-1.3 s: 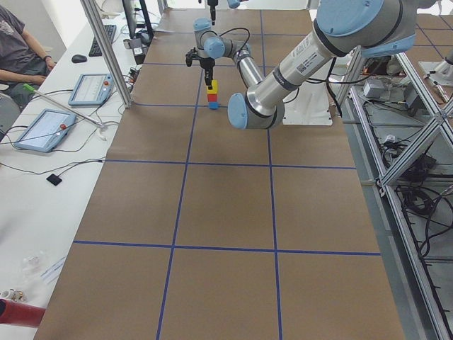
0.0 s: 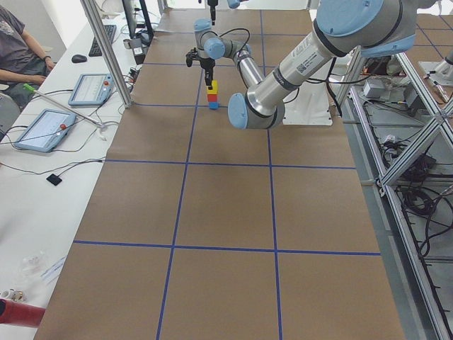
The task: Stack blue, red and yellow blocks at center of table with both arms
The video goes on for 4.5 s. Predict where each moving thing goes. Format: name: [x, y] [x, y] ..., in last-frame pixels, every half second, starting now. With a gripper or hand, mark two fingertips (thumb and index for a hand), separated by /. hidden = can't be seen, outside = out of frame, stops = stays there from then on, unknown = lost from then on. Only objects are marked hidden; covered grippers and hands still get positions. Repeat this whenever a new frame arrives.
human hand on the left: [45, 77]/[47, 81] [45, 77]/[47, 81] [45, 77]/[47, 81] [45, 77]/[47, 81] [45, 77]/[47, 81] [45, 77]/[47, 81] [45, 77]/[47, 81] [45, 71]/[48, 76] [44, 61]/[49, 66] [44, 52]/[50, 57]
human hand on the right: [50, 69]/[54, 70] [49, 69]/[53, 70] [29, 42]/[31, 41] [4, 9]/[1, 4] [2, 10]/[1, 5] [1, 11]/[0, 6] outside outside outside [76, 36]/[82, 35]
robot's left gripper: [211, 90]/[212, 84] [210, 88]/[212, 78] [212, 93]/[216, 81] [195, 135]/[204, 122] [171, 195]/[184, 177] [170, 225]/[183, 203] [178, 234]/[187, 209] [184, 237]/[193, 212] [182, 231]/[192, 207] [187, 234]/[196, 210]
robot's right gripper: [214, 26]/[213, 20] [214, 26]/[213, 20] [213, 26]/[212, 20] [211, 18]/[210, 13] [210, 13]/[210, 8] stops

